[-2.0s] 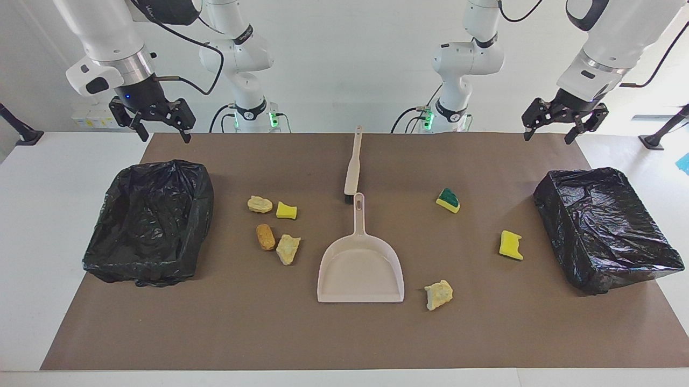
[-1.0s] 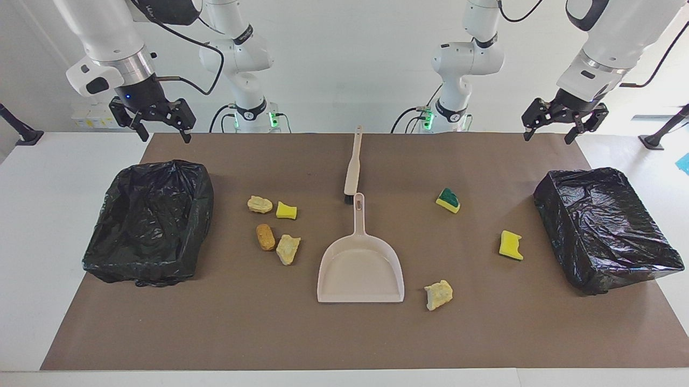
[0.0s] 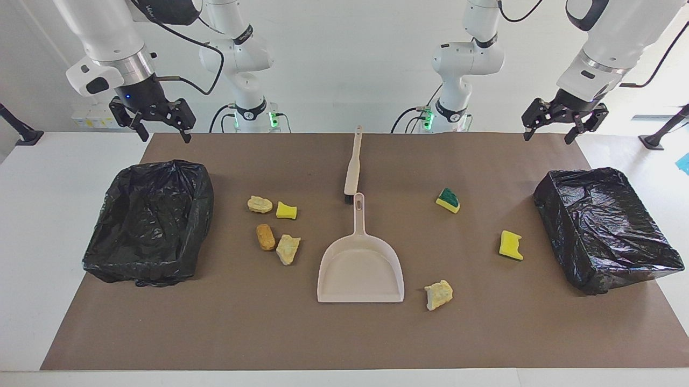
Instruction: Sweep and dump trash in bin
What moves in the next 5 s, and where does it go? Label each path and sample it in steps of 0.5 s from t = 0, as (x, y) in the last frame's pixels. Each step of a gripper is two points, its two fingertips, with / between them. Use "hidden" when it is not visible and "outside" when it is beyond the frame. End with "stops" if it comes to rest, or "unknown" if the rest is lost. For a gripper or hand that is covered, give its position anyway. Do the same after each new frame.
robot's left gripper: (529, 138)/(567, 140) (528, 138)/(567, 140) (528, 138)/(567, 140) (528, 138)/(566, 141) (528, 138)/(565, 141) (524, 139)/(562, 142) (523, 140)/(560, 143) (522, 140)/(560, 143) (522, 140)/(559, 143) (518, 140)/(555, 144) (509, 142)/(546, 146)

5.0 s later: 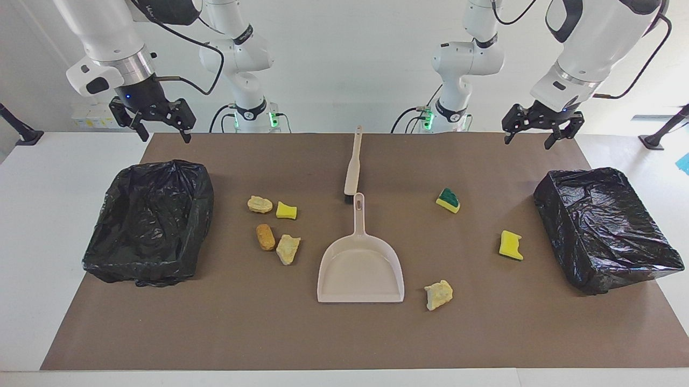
robot's left gripper: (509, 142)/(546, 146) (509, 141)/(547, 145) (493, 151)/(529, 157) (430, 153)/(463, 164) (377, 150)/(404, 161) (349, 142)/(372, 152) (342, 141)/(365, 150) (342, 141)/(365, 149) (345, 144)/(363, 150) (352, 147)/(359, 149) (362, 140)/(369, 142)

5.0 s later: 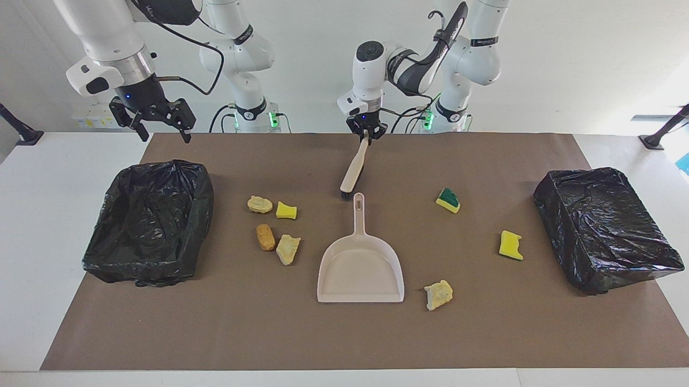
beige hand brush: (354, 169) (369, 155) (405, 165) (439, 198) (448, 255) (465, 286) (462, 287) (459, 267) (473, 253) (467, 274) (457, 292)
robot's left gripper: (362, 141)/(369, 142) (378, 123)/(385, 125) (405, 124)/(414, 124) (442, 162)/(451, 163) (450, 212)/(459, 214) (483, 251)/(492, 256) (484, 257)/(492, 264) (496, 239)/(500, 247) (514, 230)/(519, 237) (503, 257)/(509, 265) (483, 281)/(488, 289)

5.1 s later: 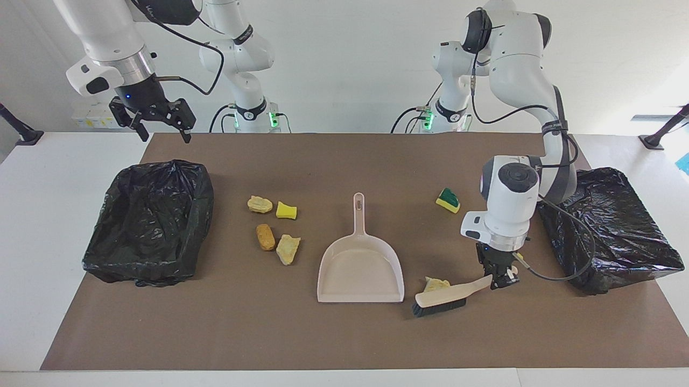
beige hand brush: (455, 295) (455, 275) (466, 241) (485, 226) (513, 225) (534, 234) (537, 233) (517, 230) (495, 225) (474, 221) (487, 210)
beige dustpan: (360, 263) (360, 263) (360, 263) (360, 263) (360, 263) (361, 263) (361, 264) (358, 243) (356, 219) (353, 195) (360, 192)
notched yellow sponge piece: (510, 245) (510, 245) (510, 245) (510, 245) (510, 245) (510, 245) (510, 245) (494, 238) (475, 229) (457, 221) (452, 220)
pale yellow crumpled scrap: (436, 286) (440, 265) (452, 230) (455, 217) (454, 215) (454, 215) (454, 215) (451, 213) (446, 211) (442, 208) (434, 204)
robot's left gripper: (480, 281)/(486, 289) (490, 266)/(494, 274) (505, 229)/(507, 237) (514, 212)/(517, 219) (553, 208)/(560, 213) (548, 204)/(558, 208) (535, 200)/(544, 202) (521, 204)/(530, 205) (500, 193)/(509, 195) (468, 187)/(476, 189) (480, 176)/(488, 176)
robot's right gripper: (148, 139)/(187, 140) (170, 137)/(209, 136) (258, 162)/(293, 160) (320, 189)/(350, 187) (337, 204)/(367, 202) (347, 210)/(363, 209) (350, 211)/(360, 210) (335, 196)/(345, 193) (310, 180)/(316, 172) (302, 178)/(304, 169) (312, 185)/(313, 177)

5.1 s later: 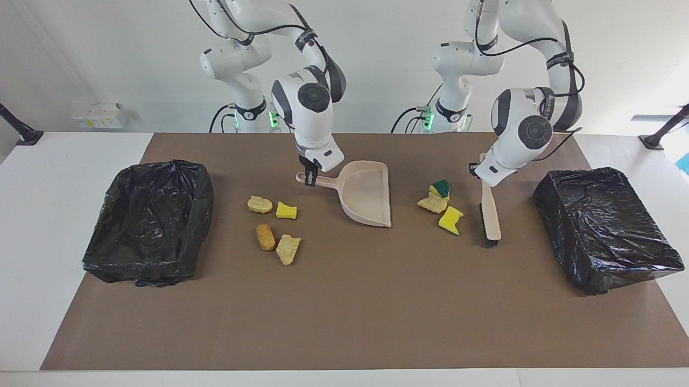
beige hand brush: (489, 209) (470, 191) (437, 186) (402, 181) (384, 178) (412, 185) (435, 191) (408, 181) (378, 172) (372, 170) (370, 169)
beige dustpan: (361, 191) (372, 189) (372, 190) (372, 190) (372, 190) (369, 195) (334, 202) (252, 204) (176, 198) (131, 193) (116, 197)
green and yellow sponge piece: (439, 190) (439, 190) (412, 186) (384, 181) (368, 178) (377, 185) (354, 194) (275, 196) (202, 190) (159, 184) (149, 187)
notched yellow sponge piece: (451, 220) (451, 220) (422, 215) (392, 209) (375, 206) (377, 212) (341, 222) (251, 228) (176, 222) (138, 215) (131, 219)
pale yellow crumpled scrap: (433, 203) (433, 203) (408, 199) (381, 195) (367, 192) (365, 195) (330, 200) (246, 201) (172, 196) (129, 191) (123, 195)
robot's left gripper: (480, 173)/(488, 173) (456, 164)/(464, 164) (424, 161)/(431, 161) (380, 152)/(386, 153) (384, 154)/(391, 155) (418, 166)/(426, 165) (423, 165)/(430, 164) (388, 150)/(396, 149) (361, 144)/(368, 144) (359, 147)/(374, 146) (393, 172)/(420, 170)
robot's right gripper: (314, 185)/(315, 177) (324, 184)/(325, 176) (325, 184)/(326, 176) (325, 184)/(326, 176) (325, 184)/(326, 176) (317, 188)/(319, 179) (271, 184)/(275, 176) (177, 185)/(184, 176) (99, 176)/(106, 167) (51, 174)/(58, 165) (37, 180)/(41, 170)

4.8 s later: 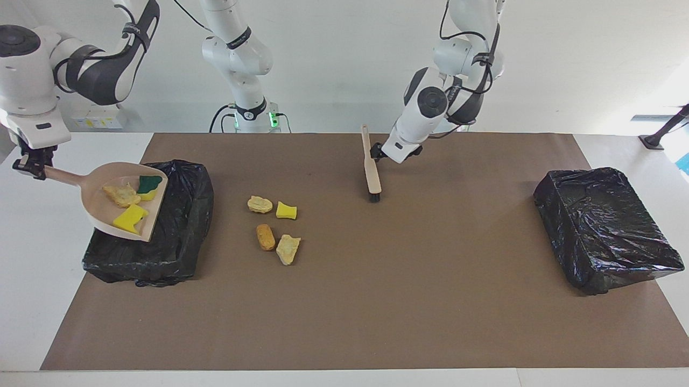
beige dustpan: (117, 197) (113, 197) (100, 189) (104, 159) (143, 172) (177, 183) (211, 195) (226, 201) (225, 230) (281, 244) (351, 249)
notched yellow sponge piece: (130, 218) (132, 219) (151, 219) (143, 225) stops
pale yellow crumpled scrap: (122, 195) (126, 197) (156, 203) (148, 207) stops
robot's left gripper: (378, 162)/(403, 160) (423, 188)/(451, 184) (481, 189)/(513, 189) (513, 170)/(548, 170) stops
robot's right gripper: (39, 178)/(45, 168) (35, 185)/(38, 174) (22, 178)/(24, 167) (15, 130)/(20, 120) (137, 134)/(149, 128) (164, 138)/(176, 133) (164, 138)/(176, 133) (188, 147)/(201, 142) (188, 180)/(201, 175) (259, 181)/(271, 179) (341, 191)/(352, 191)

